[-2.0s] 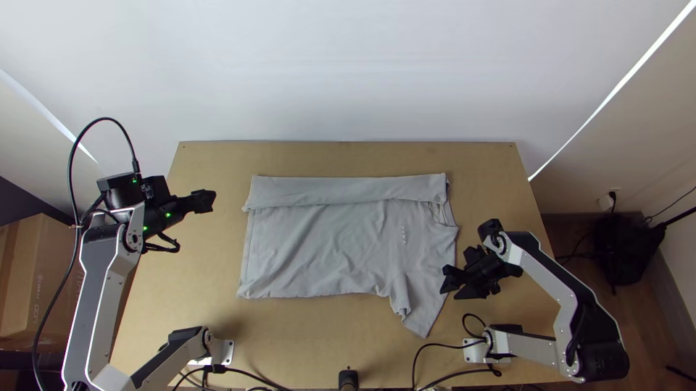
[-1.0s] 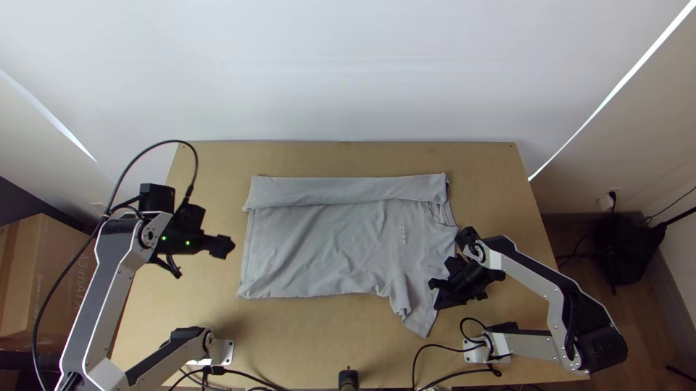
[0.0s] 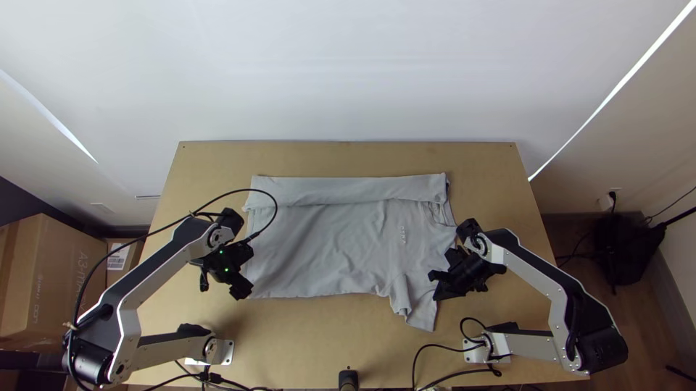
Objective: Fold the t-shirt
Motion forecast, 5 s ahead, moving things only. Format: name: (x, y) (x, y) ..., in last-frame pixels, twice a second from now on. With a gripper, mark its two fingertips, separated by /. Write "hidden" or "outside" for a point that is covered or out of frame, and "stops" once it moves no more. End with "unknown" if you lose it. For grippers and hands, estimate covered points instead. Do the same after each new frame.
grey t-shirt: (352, 240) (352, 240) (352, 238) (350, 225) (349, 214) (349, 211) (350, 207) stops
robot's left gripper: (229, 284)/(248, 302) (240, 285)/(256, 305) (231, 280)/(247, 299) (238, 260)/(238, 260) (234, 212)/(252, 228) (243, 181)/(260, 196) (257, 183)/(257, 183) (257, 172)/(273, 180) (231, 159)/(248, 159) (229, 190)/(245, 185) (249, 199)/(264, 196)
robot's right gripper: (420, 296)/(445, 301) (421, 288)/(445, 293) (434, 267)/(458, 276) (437, 243)/(461, 252) (436, 211)/(460, 219) (445, 191)/(445, 191) (430, 178)/(452, 187) (430, 176)/(451, 184) (452, 161)/(472, 174) (458, 154)/(477, 170) (459, 157)/(478, 173)

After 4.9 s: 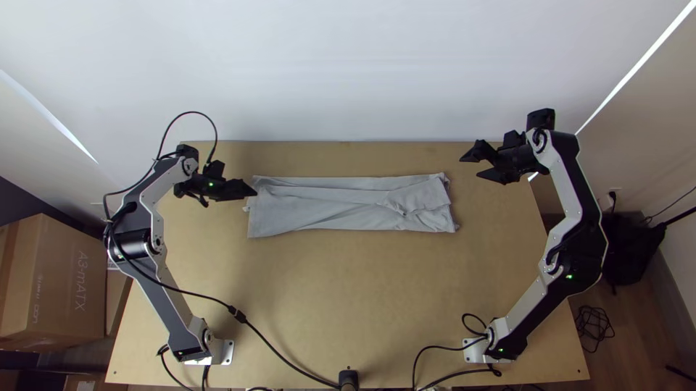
grey t-shirt: (350, 204) (350, 204) (334, 205) (293, 207) (314, 206) (334, 206) (343, 205) stops
robot's left gripper: (244, 199)/(259, 195) (263, 196)/(281, 197) (236, 205)/(255, 203) (200, 197)/(220, 192) (281, 176)/(303, 180) (336, 184)/(358, 189) (369, 192)/(391, 198) (359, 159)/(383, 165) (288, 128)/(313, 126) (217, 124)/(242, 117) (210, 122)/(236, 114)
robot's right gripper: (458, 157)/(477, 173) (462, 156)/(481, 172) (461, 161)/(481, 177) (459, 164)/(478, 180) (465, 164)/(484, 180) (468, 174)/(487, 192) (448, 190)/(467, 205) (412, 188)/(434, 197) (355, 190)/(379, 192) (312, 197)/(335, 195) (357, 206)/(381, 207)

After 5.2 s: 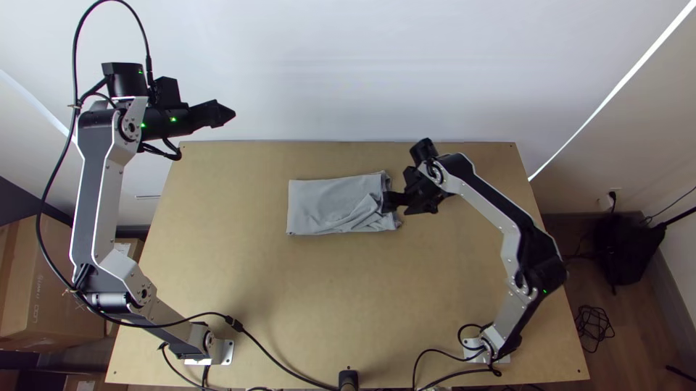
grey t-shirt: (343, 204) (343, 204) (343, 204) (343, 205) (343, 206) (342, 206) (342, 206) (347, 200) (386, 177) (462, 169) (481, 174)
robot's left gripper: (213, 121)/(239, 114) (213, 121)/(239, 114) (209, 121)/(235, 114) (207, 121)/(233, 113) (201, 124)/(228, 116) (196, 124)/(222, 116) stops
robot's right gripper: (378, 212)/(404, 213) (376, 202)/(401, 204) (355, 205)/(379, 204) (353, 218)/(377, 216) (366, 236)/(391, 234) (377, 200)/(401, 201) (364, 187)/(386, 188) (360, 174)/(380, 179) (410, 149)/(427, 162) (507, 151)/(520, 173) (582, 148)/(601, 172)

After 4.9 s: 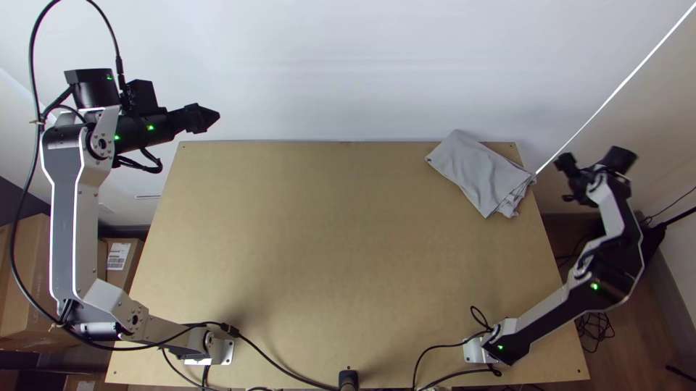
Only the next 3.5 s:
robot's left gripper: (196, 122)/(224, 116) (157, 114)/(189, 109) (74, 104)/(121, 98) (111, 186)/(156, 186) (167, 226)/(202, 226) (199, 236)/(228, 237) stops
robot's right gripper: (558, 159)/(573, 183) outside outside (568, 161)/(616, 160) (498, 221)/(535, 215) (469, 232)/(500, 230) (482, 233)/(513, 238) (482, 233)/(513, 238)

